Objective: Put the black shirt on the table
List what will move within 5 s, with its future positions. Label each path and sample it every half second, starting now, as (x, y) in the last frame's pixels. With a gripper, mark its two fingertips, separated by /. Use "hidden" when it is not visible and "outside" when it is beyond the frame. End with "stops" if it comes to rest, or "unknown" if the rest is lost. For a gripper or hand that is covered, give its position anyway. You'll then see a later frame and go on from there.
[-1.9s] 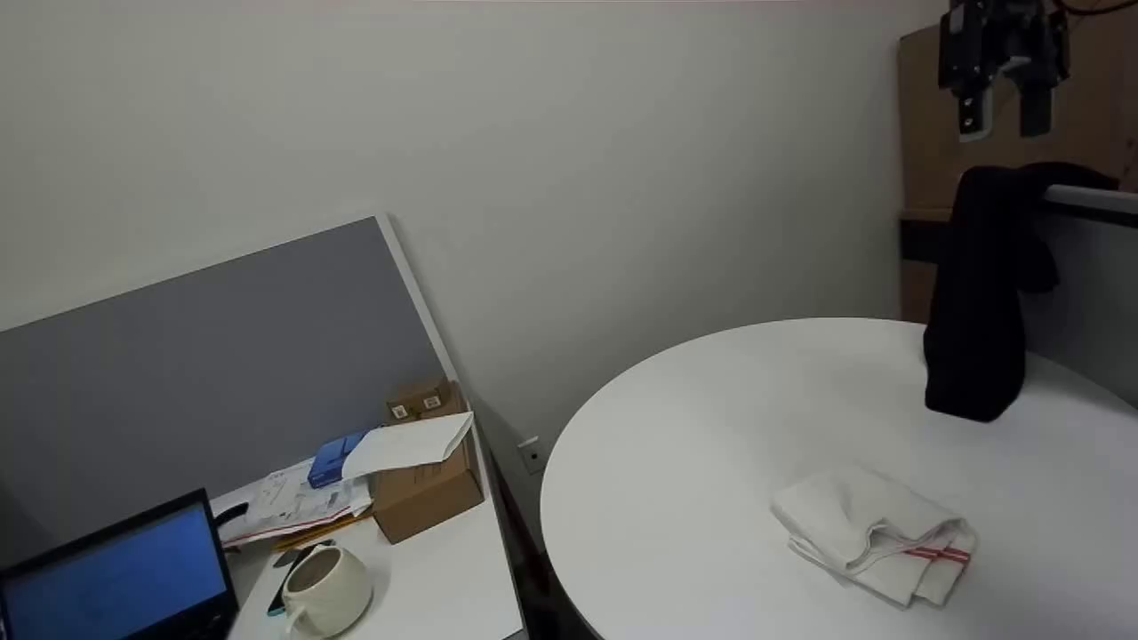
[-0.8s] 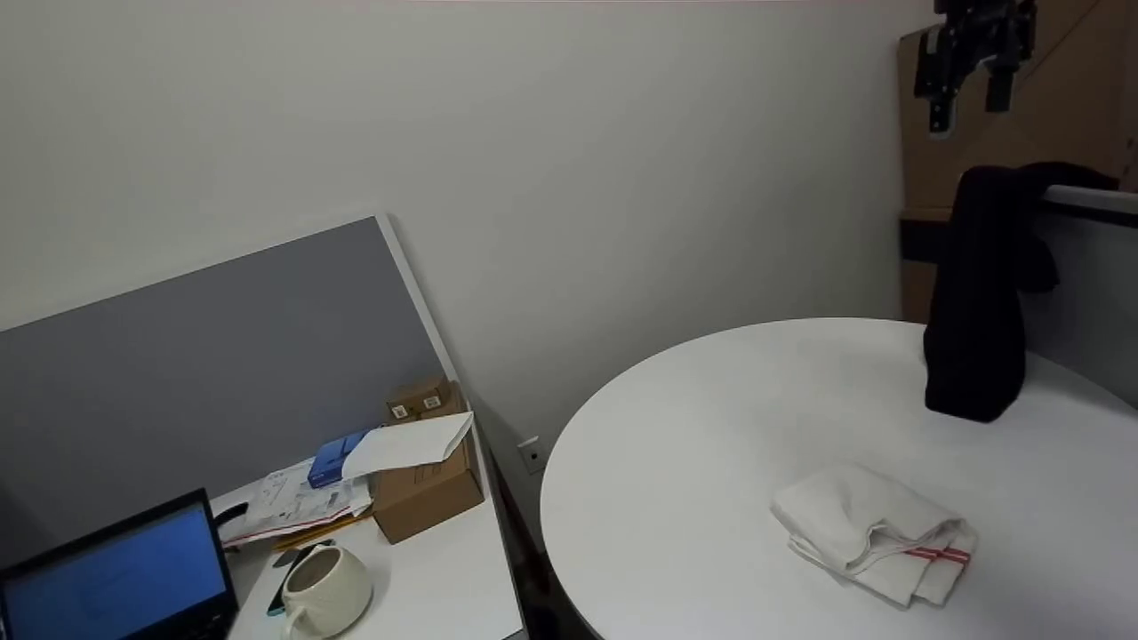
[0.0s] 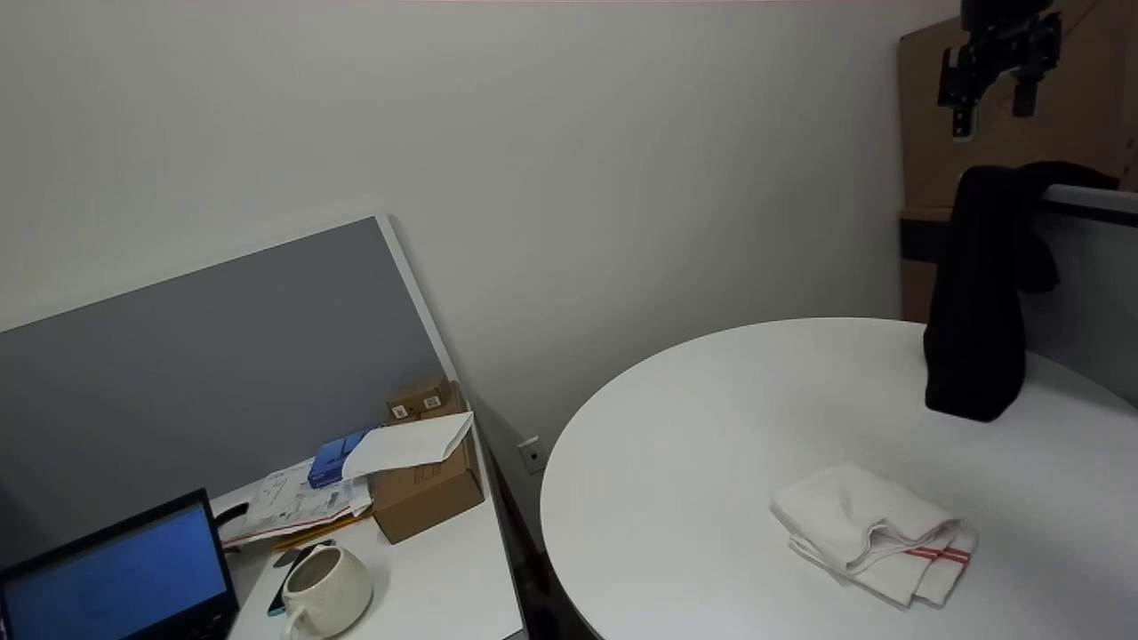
black shirt: (989, 281) (989, 281) (989, 281) (989, 281) (989, 283) (990, 284) (990, 286) (982, 261) (920, 187) (867, 173) (862, 219)
gripper: (1020, 118)/(966, 142) (1097, 101)/(1037, 132) (1134, 142)/(1067, 167) (1074, 154)/(1009, 169) (1042, 160)/(983, 176) (1022, 178)/(987, 189) (1013, 172)/(1008, 173) (979, 138)/(975, 139) (906, 26)/(903, 26) outside (835, 35)/(833, 33)

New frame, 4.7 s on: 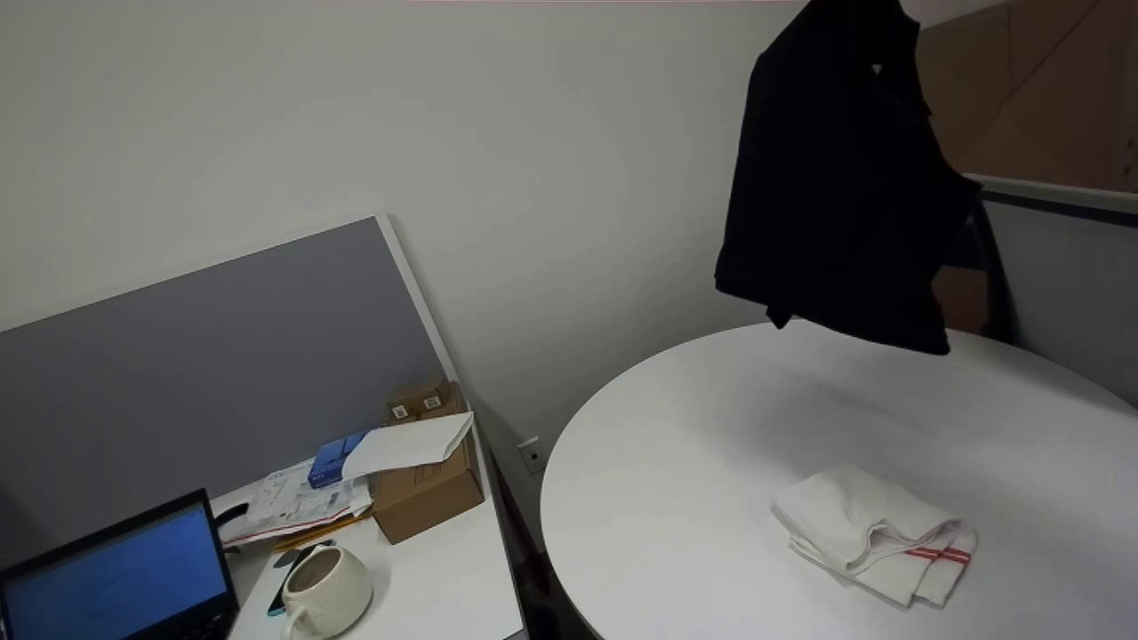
black shirt: (846, 187) (876, 247) (925, 294) (964, 302) (900, 316) (889, 342) (906, 354) (908, 351) (847, 385) (805, 422) (805, 423)
gripper: outside (843, 80)/(840, 78) (902, 149)/(899, 148) (948, 154)/(944, 154) (865, 175)/(861, 174) (845, 211)/(841, 211) (885, 226)/(881, 226) (896, 219)/(892, 218) (785, 233)/(772, 233) (734, 217)/(706, 217) (800, 196)/(779, 181)

